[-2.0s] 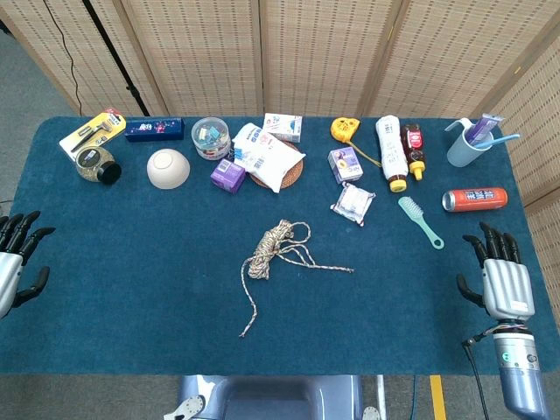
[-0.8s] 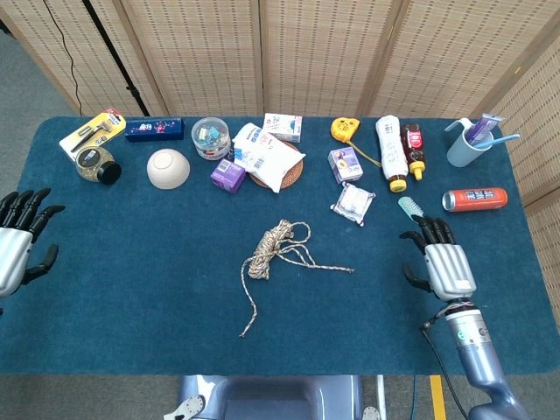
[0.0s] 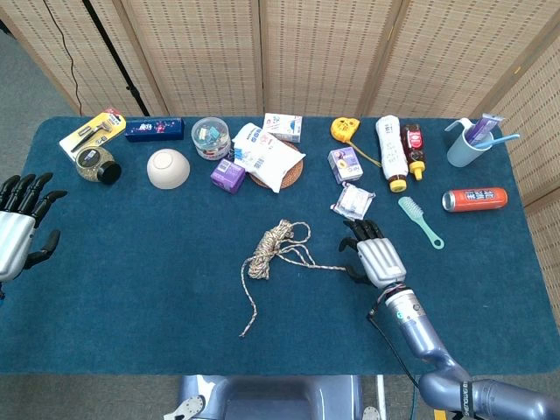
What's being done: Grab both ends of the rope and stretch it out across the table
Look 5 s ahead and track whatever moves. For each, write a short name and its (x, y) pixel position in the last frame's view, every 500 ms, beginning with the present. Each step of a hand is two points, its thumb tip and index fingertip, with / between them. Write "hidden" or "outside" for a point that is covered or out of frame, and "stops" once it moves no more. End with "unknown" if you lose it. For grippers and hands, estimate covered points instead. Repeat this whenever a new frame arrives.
left robot hand: (58, 231)/(66, 192) (57, 227)/(66, 188) (60, 228)/(70, 191) (61, 229)/(71, 192) (58, 230)/(68, 192) (59, 229)/(69, 192) (59, 230)/(70, 192) (62, 232)/(73, 195) (86, 239)/(101, 206) (148, 262)/(168, 243) (208, 294)/(225, 284)
right robot hand: (347, 266)/(340, 250) (344, 263)/(340, 255) (344, 267)/(341, 260) (342, 271)/(339, 264) stops

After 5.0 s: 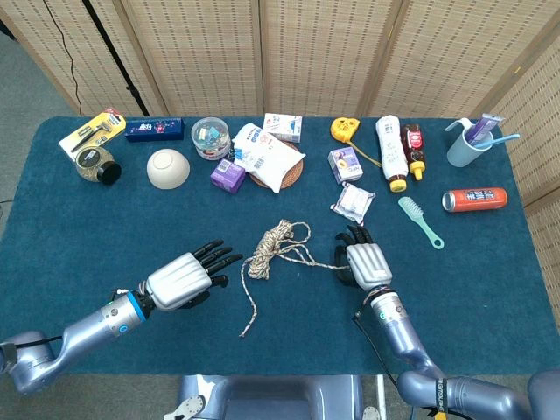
left robot hand: (208, 294)/(225, 284) (218, 299)/(233, 289) (227, 302)/(239, 293) (234, 301)/(245, 294) (240, 301)/(250, 296) (244, 301)/(253, 297) (246, 300)/(254, 296) stops
right robot hand: (339, 271)/(338, 265) (341, 272)/(340, 265) (343, 271)/(342, 265) (344, 270)/(344, 264) (345, 268)/(344, 263) (345, 267)/(344, 261) (347, 266)/(346, 260) stops

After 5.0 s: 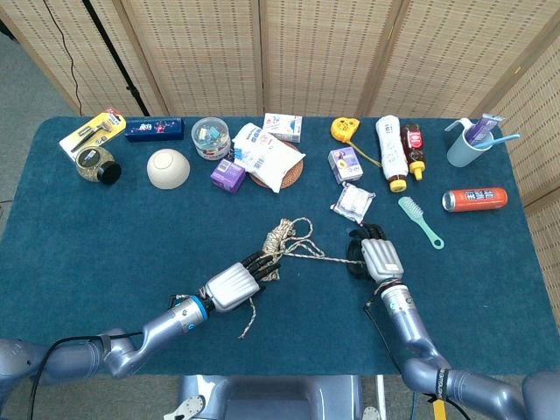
beige braided rope: (282, 251) (282, 250) (281, 249) (280, 249) (280, 250) (279, 250) (274, 249) (256, 244) (253, 241) (253, 238) (251, 236)
left robot hand: (248, 298)/(253, 296) (247, 297)/(251, 295) (243, 296)/(247, 293) (237, 293)/(242, 290) (225, 286)/(230, 281) (210, 275)/(215, 268) (184, 257)/(187, 250) (152, 240)/(155, 233) (125, 226)/(127, 218) (98, 214)/(100, 206) (73, 202)/(74, 194)
right robot hand: (350, 265)/(349, 259) (350, 265)/(349, 259) (351, 265)/(350, 259) (352, 264)/(351, 258) (353, 264)/(352, 257) (354, 263)/(353, 256) (365, 257)/(364, 250) (380, 248)/(379, 241) (397, 240)/(397, 233) (416, 233)/(415, 226) (432, 229)/(433, 222)

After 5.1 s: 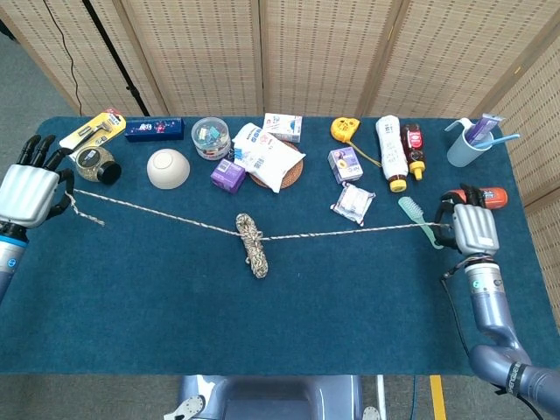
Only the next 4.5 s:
beige braided rope: (251, 235) (254, 224) (249, 227) (255, 215) (257, 217) (260, 221) stops
left robot hand: (68, 199)/(69, 192) (43, 188)/(43, 180) (24, 181)/(24, 173) (24, 182)/(24, 174) (80, 188)/(80, 180) (140, 209)/(146, 193) (161, 235)/(180, 181) (126, 236)/(137, 180) (71, 250)/(71, 203) (53, 279)/(51, 235)
right robot hand: (436, 228)/(437, 221) (451, 224)/(452, 217) (469, 221)/(470, 214) (476, 221)/(477, 214) (437, 224)/(438, 217) (387, 232)/(386, 216) (360, 245)/(353, 193) (388, 244)/(388, 189) (439, 244)/(441, 200) (471, 267)/(472, 237)

